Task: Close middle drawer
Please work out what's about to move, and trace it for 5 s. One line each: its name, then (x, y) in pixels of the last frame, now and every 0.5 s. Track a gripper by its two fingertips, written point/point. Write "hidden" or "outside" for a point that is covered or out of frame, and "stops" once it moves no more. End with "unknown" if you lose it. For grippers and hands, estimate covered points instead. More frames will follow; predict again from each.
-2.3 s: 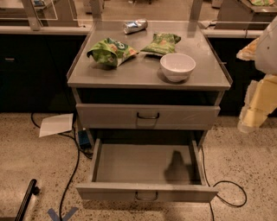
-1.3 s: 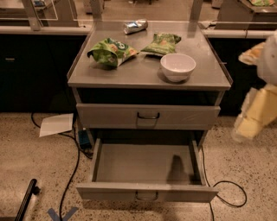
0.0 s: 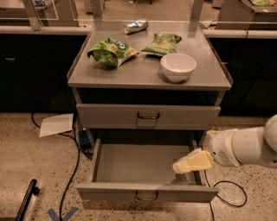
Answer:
robot gripper: (207, 134)/(175, 168) (200, 135)/(178, 159) (193, 137)/(181, 150) (187, 138)/(184, 142) (186, 141)/(185, 144) (185, 159)/(184, 162) (181, 173)/(180, 176) (178, 183)/(177, 186) (177, 188)/(176, 191) (176, 193)/(176, 196) (175, 190)/(174, 193)

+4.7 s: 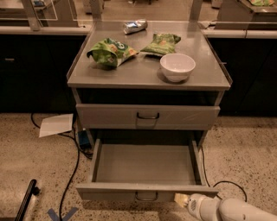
grey drawer with metal handle: (146, 167) (146, 163) (146, 158) (146, 154) (146, 152) (147, 149) (147, 149) (147, 146) (147, 141) (147, 138) (147, 137)
robot gripper: (176, 195)/(175, 198) (175, 188)/(174, 191) (173, 180)/(172, 184) (172, 173)/(172, 177) (174, 165)/(173, 169) (174, 163)/(174, 167) (174, 164)/(174, 167) (175, 161)/(175, 164) (175, 152)/(174, 155) (174, 147)/(174, 150) (174, 145)/(174, 148)

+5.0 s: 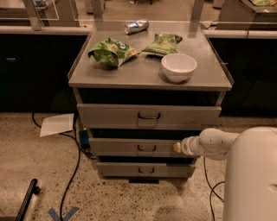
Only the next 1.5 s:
robot gripper: (174, 145)/(174, 148) (177, 157)/(176, 160) (177, 165)/(177, 169) (177, 166)/(177, 169)

